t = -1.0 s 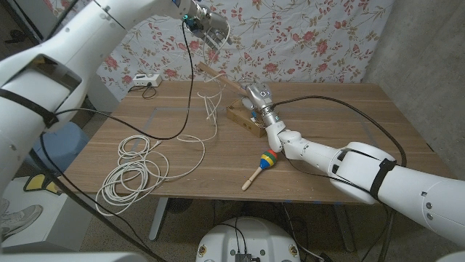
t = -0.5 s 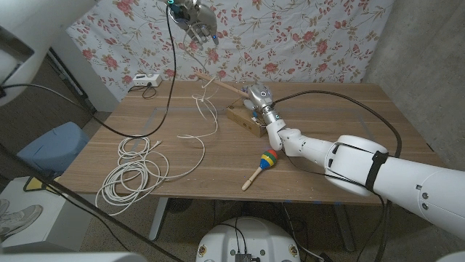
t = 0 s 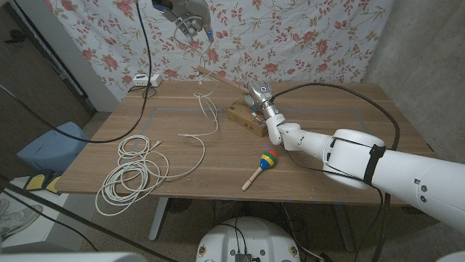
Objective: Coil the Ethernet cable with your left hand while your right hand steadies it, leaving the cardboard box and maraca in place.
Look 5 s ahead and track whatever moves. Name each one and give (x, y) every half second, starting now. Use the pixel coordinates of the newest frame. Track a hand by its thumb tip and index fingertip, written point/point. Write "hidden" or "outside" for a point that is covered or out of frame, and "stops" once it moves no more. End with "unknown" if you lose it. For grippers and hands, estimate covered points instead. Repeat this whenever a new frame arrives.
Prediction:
wooden stick: (229, 83) (229, 78) (230, 73) (235, 60) (241, 48) (242, 50) (243, 52) (243, 55) stops
left robot hand: (190, 40)/(210, 41) (206, 53)/(224, 53) (221, 66)/(238, 65) (227, 91)/(243, 88) (232, 116)/(248, 111) (230, 113)/(244, 109) (227, 109)/(241, 108) (224, 106)/(238, 106) (226, 91)/(225, 84) (228, 76)/(213, 62) (226, 64)/(199, 45)
right robot hand: (246, 96)/(245, 85) (246, 92)/(246, 81) (246, 87)/(248, 77) (252, 77)/(254, 66) (257, 66)/(260, 55) (259, 66)/(262, 54) (262, 65)/(263, 54) (264, 65)/(264, 54) (262, 65)/(263, 54) stops

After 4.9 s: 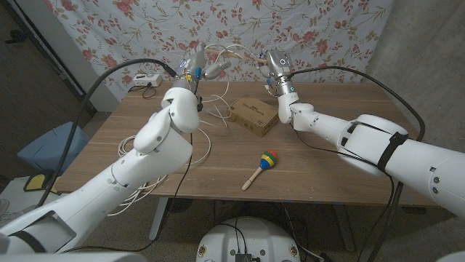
wooden stick: (242, 57) (242, 58) (242, 61) (244, 68) (246, 76) (249, 81) (253, 87) (258, 96) (263, 100) (269, 99) (272, 99)
left robot hand: (230, 64)/(203, 44) (212, 63)/(185, 50) (201, 56)/(178, 51) (197, 43)/(186, 46) (194, 37)/(189, 43) (194, 35)/(193, 42) (195, 33)/(196, 42) (193, 32)/(196, 43) (192, 32)/(196, 44) (190, 33)/(194, 47) (190, 37)/(192, 51)
right robot hand: (259, 66)/(260, 55) (259, 67)/(260, 56) (259, 69)/(260, 58) (259, 75)/(260, 64) (262, 82)/(263, 71) (266, 90)/(268, 77) (270, 97)/(272, 84) (273, 102)/(275, 90) (275, 99)/(273, 85) (273, 90)/(268, 77) (264, 80)/(262, 71)

